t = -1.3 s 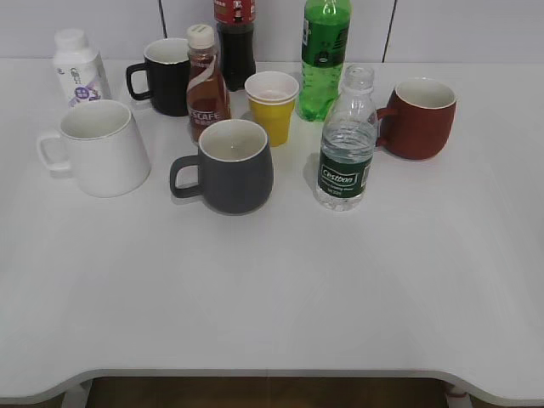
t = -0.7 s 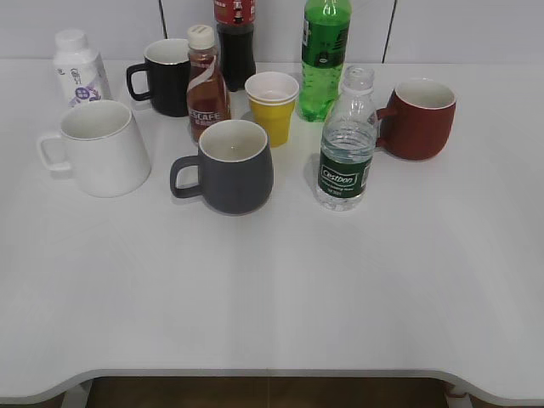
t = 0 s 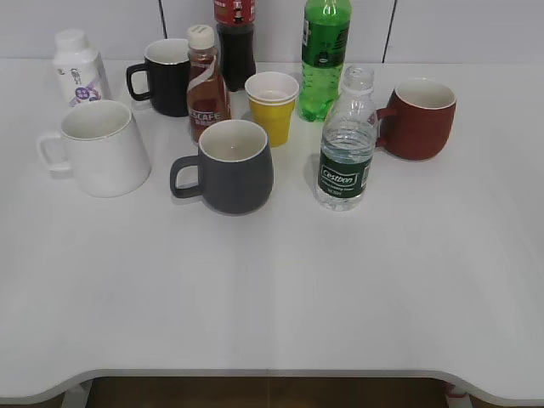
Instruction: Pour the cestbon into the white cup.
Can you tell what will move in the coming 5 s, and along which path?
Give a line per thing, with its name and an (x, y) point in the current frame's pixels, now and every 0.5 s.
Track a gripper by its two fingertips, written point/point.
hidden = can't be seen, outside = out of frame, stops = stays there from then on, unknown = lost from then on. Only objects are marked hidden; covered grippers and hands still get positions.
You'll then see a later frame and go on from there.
white mug: (99, 149) (99, 149) (99, 149) (99, 149) (99, 149) (93, 147) (78, 133) (67, 111) (68, 113) stops
robot's left gripper: outside outside outside outside/(5, 130) (18, 153)/(45, 157) (45, 139)/(49, 140) (28, 94)/(31, 95) (20, 75)/(23, 76) stops
robot's right gripper: outside outside outside outside outside outside outside (494, 102)/(540, 86) (539, 87)/outside (529, 88)/outside (419, 234)/(446, 232)

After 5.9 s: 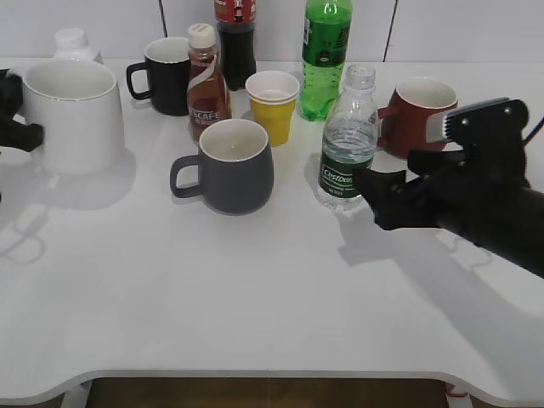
white mug: (68, 116) (83, 129) (149, 161) (198, 186) (202, 193) (204, 196) (204, 197) (176, 182) (121, 154) (67, 125) (88, 155)
clear Cestbon water bottle: (348, 142) (350, 134) (323, 97) (302, 71) (292, 71) (284, 54) (282, 37) (304, 45) (345, 63) (386, 81) (380, 96)
robot's left gripper: (22, 80)/(25, 81) (39, 90)/(42, 91) (87, 93)/(90, 94) (174, 133)/(176, 135) (176, 137)/(178, 139) (177, 139)/(180, 141) (177, 140)/(179, 142) (171, 132)/(173, 134) (95, 68)/(98, 69) (6, 88)/(9, 88) (42, 137)/(45, 137)
robot's right gripper: (359, 177)/(407, 162) (321, 154)/(360, 144) (312, 140)/(341, 119) (285, 108)/(297, 61) (289, 114)/(288, 66) (293, 57)/(290, 6) (293, 40)/outside (291, 91)/(304, 44) (325, 63)/(362, 49) (360, 104)/(393, 93) (353, 118)/(385, 108)

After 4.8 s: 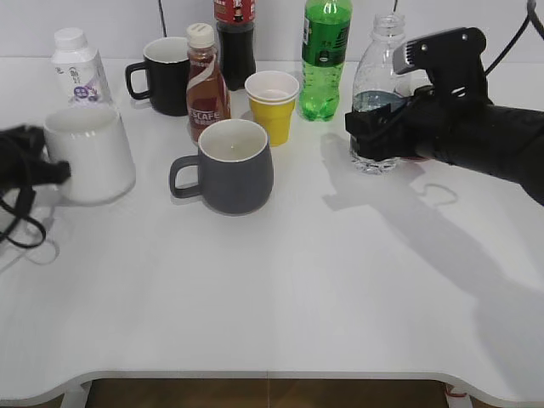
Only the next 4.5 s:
clear Cestbon water bottle: (381, 97) (379, 93) (372, 108) (361, 134) (360, 139) stops
robot's left gripper: (38, 132)/(41, 132) (47, 144)/(53, 144) (29, 168)/(47, 171) (13, 167)/(33, 169) outside/(19, 149) outside outside outside stops
robot's right gripper: (354, 121)/(386, 110) (352, 117)/(385, 107) (348, 132)/(380, 121) (336, 155)/(366, 145) (331, 155)/(369, 141) (386, 45)/(441, 21) outside outside outside outside

